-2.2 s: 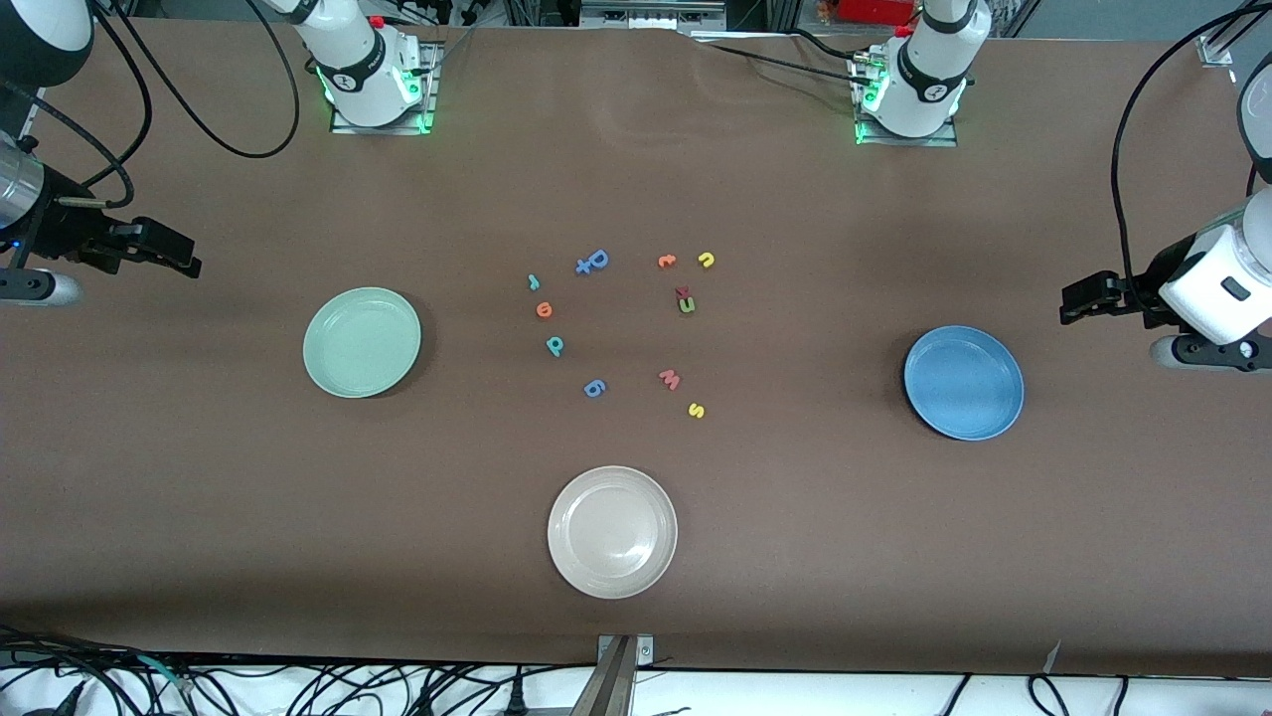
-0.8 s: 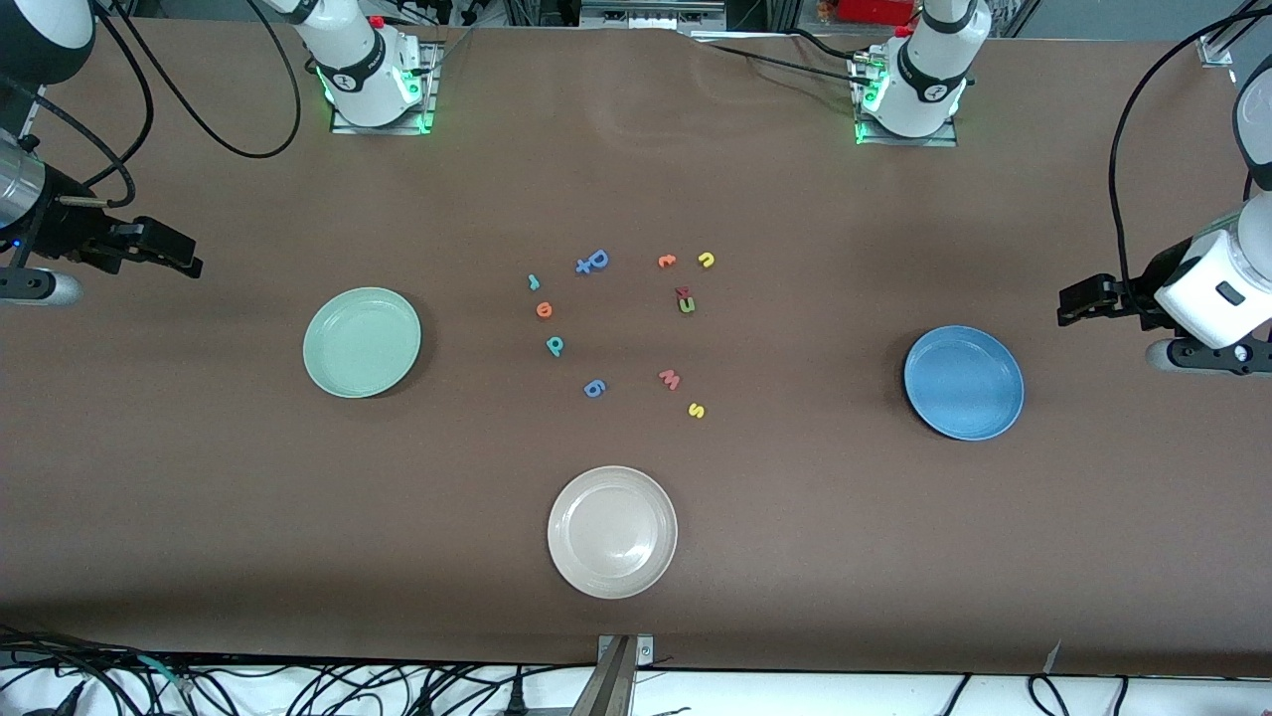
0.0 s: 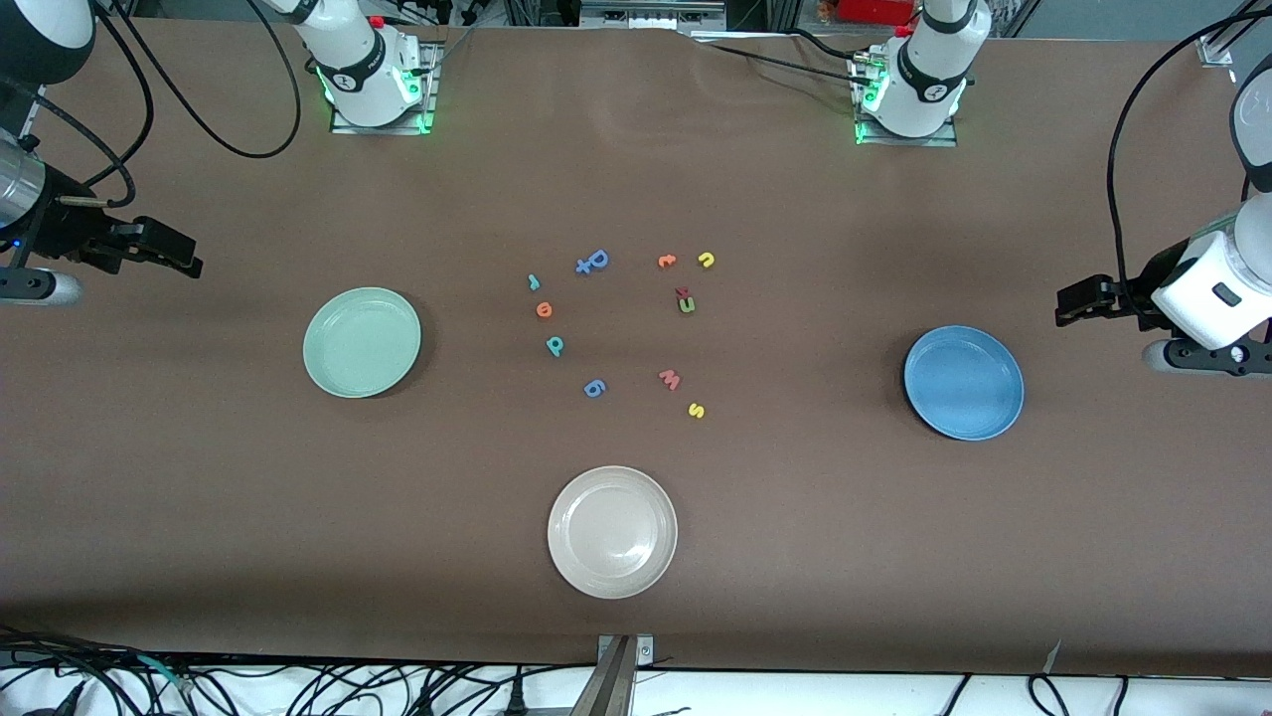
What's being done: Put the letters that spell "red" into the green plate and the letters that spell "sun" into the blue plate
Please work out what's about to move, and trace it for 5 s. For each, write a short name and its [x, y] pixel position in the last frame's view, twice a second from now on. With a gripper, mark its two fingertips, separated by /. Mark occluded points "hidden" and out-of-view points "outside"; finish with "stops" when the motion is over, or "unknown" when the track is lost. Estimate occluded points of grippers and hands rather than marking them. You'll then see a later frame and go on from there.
robot's left gripper: [1061, 317]/[1137, 322] [1059, 318]/[1135, 322] [1058, 318]/[1134, 323] [1053, 321]/[1128, 325] [1049, 322]/[1125, 327] [1049, 322]/[1125, 327] [1038, 288]/[1110, 293] [946, 287]/[1013, 297] [793, 311]/[850, 317] [712, 307]/[767, 307] [675, 323]/[725, 319]

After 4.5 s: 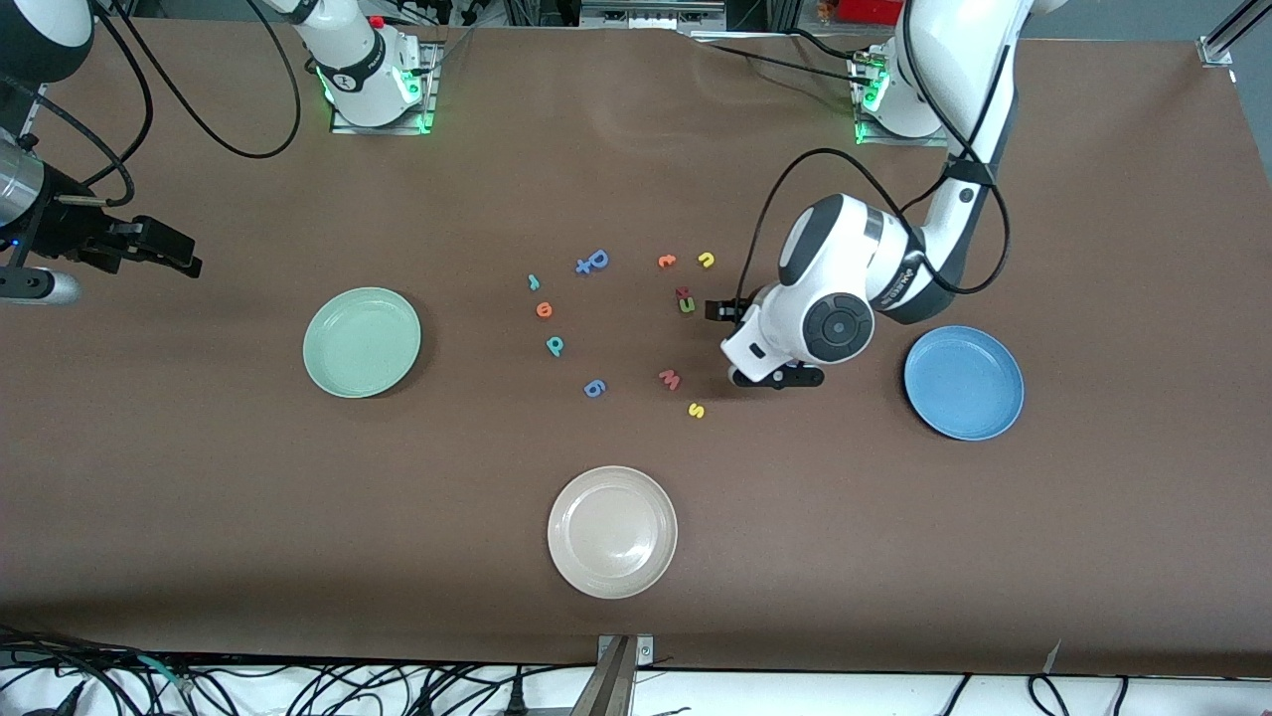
robot's left gripper: [717, 307]/[772, 308] [676, 323]/[727, 320] [670, 304]/[716, 301] [667, 307]/[702, 303] [674, 305]/[688, 303] [677, 309]/[690, 307] [710, 354]/[724, 350] [805, 392]/[820, 387] [887, 401]/[901, 396] [925, 400]/[940, 396] [975, 396]/[991, 393]
robot's right gripper: [121, 266]/[195, 270] [121, 266]/[195, 270] [123, 266]/[197, 270] [139, 264]/[211, 268] [239, 270]/[305, 267] [315, 319]/[377, 313] [422, 336]/[478, 332] [497, 321]/[545, 323] [515, 313]/[558, 313] [535, 313]/[559, 312] [537, 318]/[551, 317]

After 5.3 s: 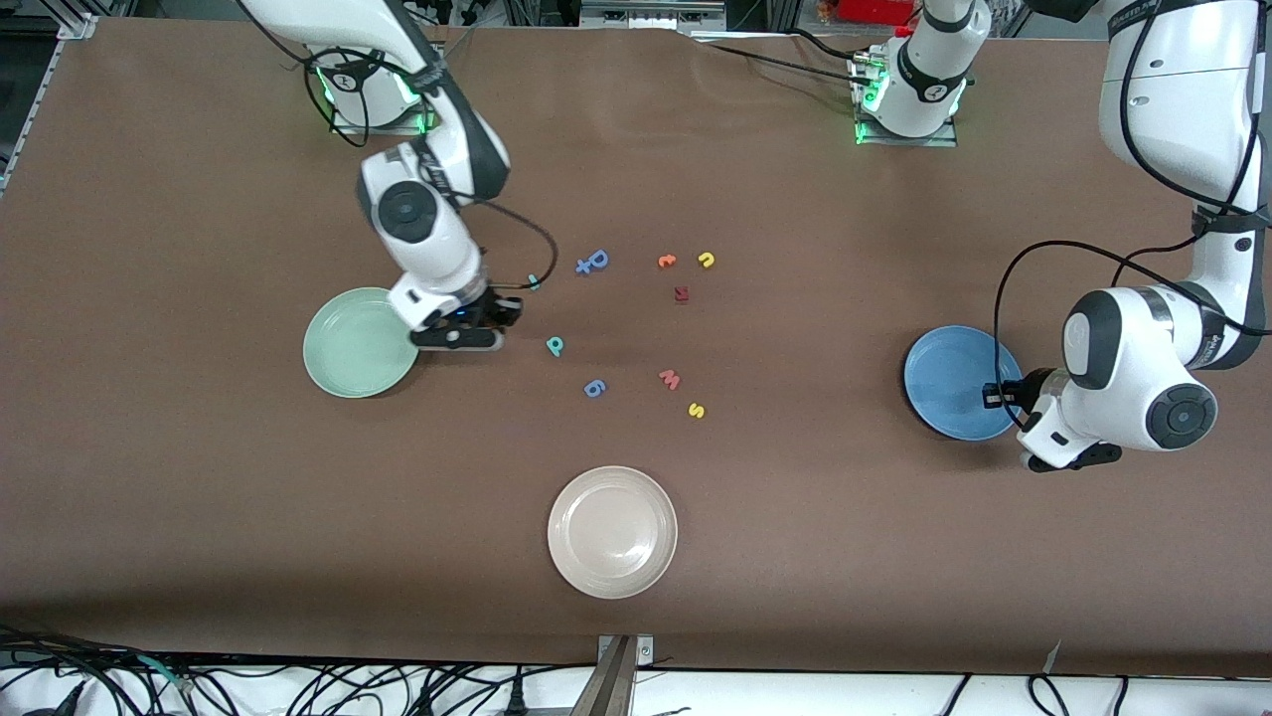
teal letter r: [533, 280] [533, 280] [533, 280] [533, 280] hidden hidden hidden hidden hidden hidden [403, 330]
yellow letter n: [706, 259] [706, 259] [706, 259] [706, 259] hidden hidden [706, 259] [707, 260] [718, 278] [790, 334] hidden
robot's left gripper: [989, 389]/[1005, 386] [975, 385]/[1018, 382] [935, 337]/[989, 335] [792, 307]/[844, 296] [722, 286]/[766, 268] [701, 277]/[742, 258] [692, 266]/[732, 248] [699, 262]/[714, 255] [703, 267]/[715, 261] [772, 341]/[784, 333] [899, 374]/[913, 369]
robot's right gripper: [487, 329]/[503, 329] [364, 329]/[381, 329] [355, 324]/[399, 323] [457, 288]/[503, 300] [502, 289]/[538, 302] [512, 279]/[544, 294] [524, 284]/[536, 290] [528, 285]/[535, 288] [521, 289]/[528, 292] [432, 313]/[440, 315] [376, 327]/[393, 328]

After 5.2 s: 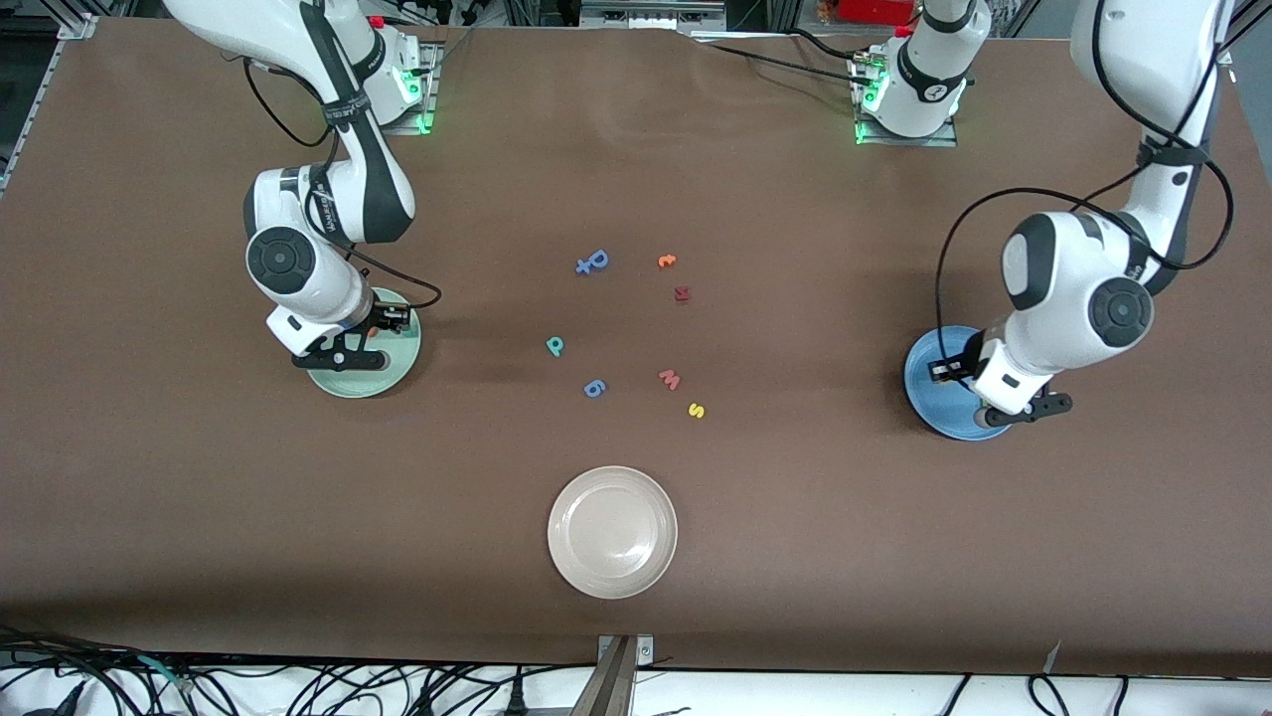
teal letter d: [554, 344] [554, 344] hidden hidden hidden hidden hidden hidden hidden [388, 332] hidden
robot's left gripper: [932, 377]/[946, 373] [944, 383]/[985, 377] [833, 393]/[881, 373] [745, 413]/[785, 382] [689, 417]/[727, 383] [680, 417]/[717, 384] [682, 411]/[707, 389] [688, 407]/[696, 399] [699, 422]/[708, 414] [814, 413]/[824, 407] [937, 383]/[949, 381]
robot's right gripper: [364, 328]/[394, 329] [407, 331]/[455, 334] [511, 358]/[556, 352] [533, 351]/[578, 344] [540, 351]/[577, 344] [550, 352]/[565, 349] [468, 345]/[485, 344] [379, 324]/[396, 323] [352, 325]/[379, 323] [333, 327]/[389, 321] [317, 335]/[384, 331]

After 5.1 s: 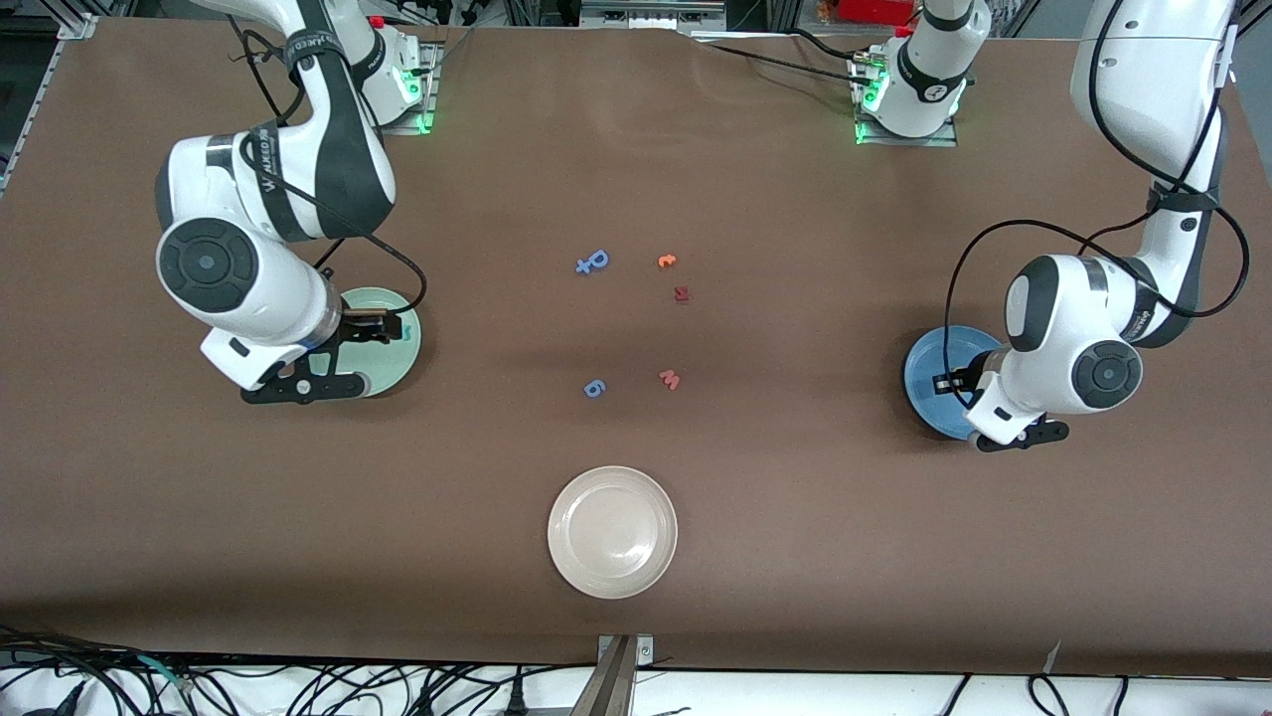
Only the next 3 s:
robot's left gripper: [945, 380]/[957, 378] [962, 378]/[1011, 374] [997, 303]/[1059, 306] [1051, 240]/[1127, 245] [1087, 214]/[1174, 220] [1091, 221]/[1177, 225] [1093, 222]/[1179, 226]
robot's right gripper: [313, 340]/[382, 337] [255, 340]/[325, 343] [227, 308]/[299, 308] [201, 275]/[272, 275] [158, 253]/[231, 255] [133, 248]/[204, 251] [127, 251]/[199, 254]

